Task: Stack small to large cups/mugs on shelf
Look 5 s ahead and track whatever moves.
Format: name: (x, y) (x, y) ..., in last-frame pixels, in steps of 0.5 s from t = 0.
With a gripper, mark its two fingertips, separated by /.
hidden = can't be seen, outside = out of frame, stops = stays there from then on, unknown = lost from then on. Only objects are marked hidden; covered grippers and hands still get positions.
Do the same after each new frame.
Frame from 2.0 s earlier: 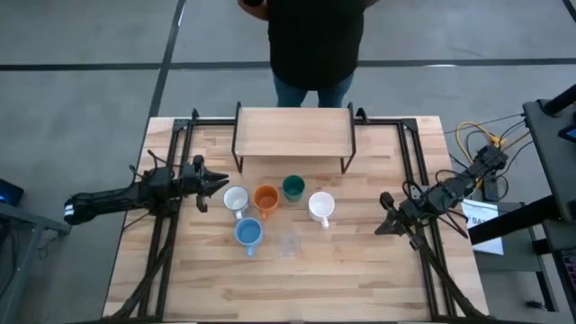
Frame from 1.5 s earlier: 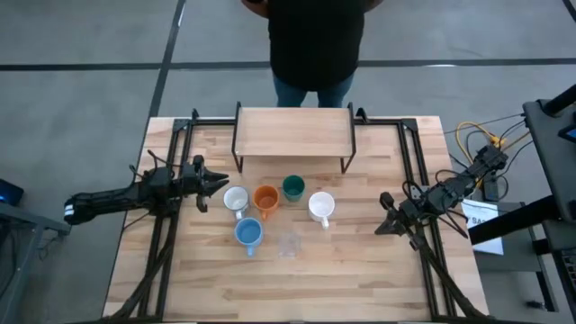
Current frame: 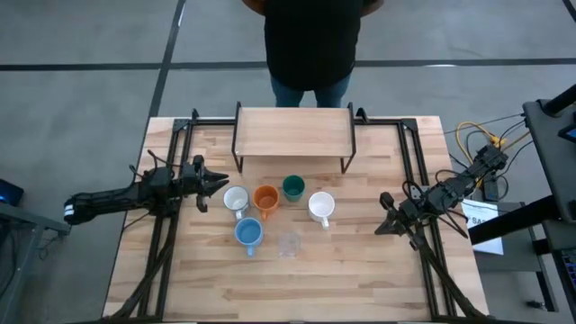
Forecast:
robot's right gripper: (375, 233)/(375, 233) (375, 232)/(375, 232) (375, 232)/(375, 232) (375, 232)/(375, 232) (374, 231)/(374, 231) (372, 226)/(372, 226) (371, 223)/(371, 223) (369, 220)/(369, 220) (362, 210)/(362, 210) (356, 203)/(356, 203) (353, 210)/(353, 210)

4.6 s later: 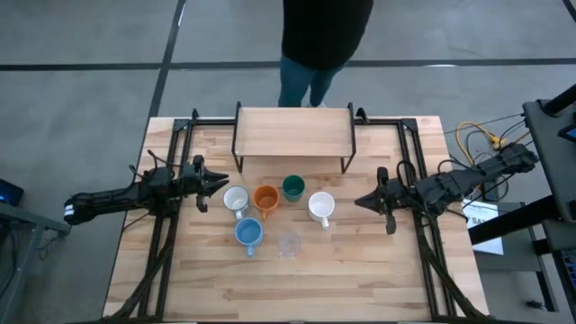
robot's right gripper: (354, 202)/(354, 202) (353, 212)/(353, 212) (353, 218)/(353, 218) (342, 219)/(342, 219) (328, 218)/(328, 217) (326, 213)/(326, 213) (324, 217)/(324, 217) (316, 219)/(316, 219) (310, 225)/(310, 225) (319, 233)/(319, 233) (323, 222)/(323, 222)

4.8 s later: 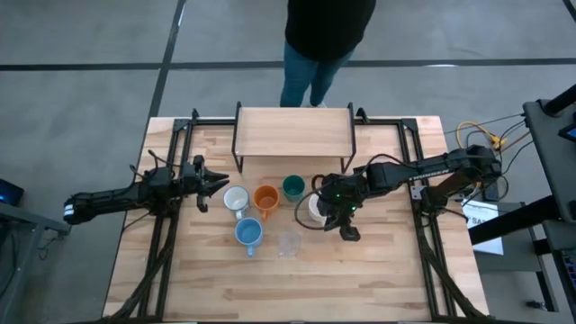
robot's right gripper: (324, 229)/(324, 229) (321, 218)/(321, 218) (309, 224)/(309, 224) (299, 234)/(298, 230) (301, 241)/(299, 237) (297, 247)/(295, 241) (294, 260)/(292, 255) (292, 261)/(291, 256) (291, 259)/(290, 254) (291, 253)/(290, 248) (296, 251)/(295, 246)

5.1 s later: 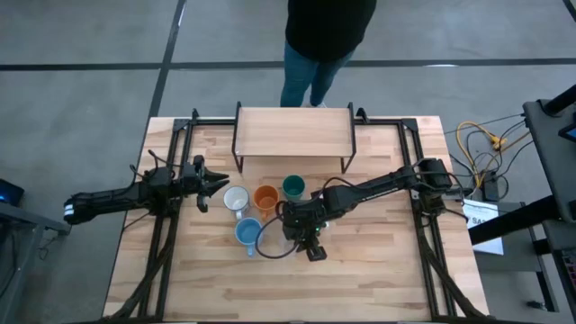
clear plastic cup: (289, 244) (289, 244) (289, 244) (290, 243) (294, 241) (297, 239) (300, 237) stops
robot's right gripper: (296, 251)/(295, 246) (296, 248)/(295, 243) (297, 249)/(295, 245) (299, 250)/(297, 245) (303, 248)/(301, 244) (308, 246)/(306, 241) stops

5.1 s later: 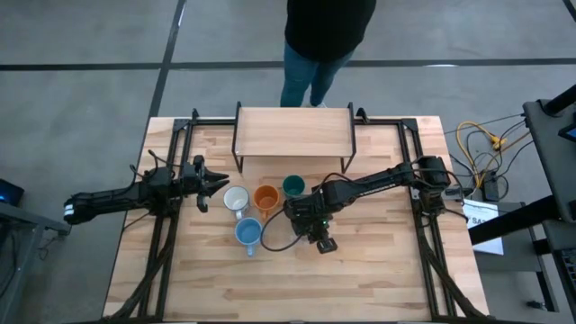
robot's right gripper: (310, 243)/(309, 241) (309, 238)/(308, 237) (308, 235)/(308, 234) (308, 233)/(307, 231) (307, 231)/(307, 229) (308, 236)/(308, 234) (308, 235)/(308, 235) (302, 234)/(302, 234) (308, 226)/(308, 226) (305, 209)/(305, 209) (308, 189)/(308, 189)

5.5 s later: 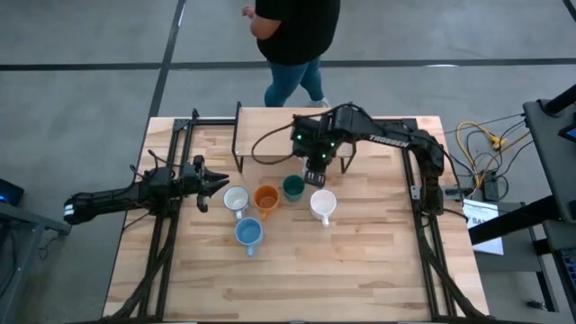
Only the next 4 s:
clear plastic cup: (311, 163) (319, 140) (327, 120) (331, 107) stops
robot's right gripper: (310, 170)/(310, 170) (314, 150)/(314, 150) (323, 135)/(323, 135) (330, 123)/(330, 123) (334, 117)/(334, 117) stops

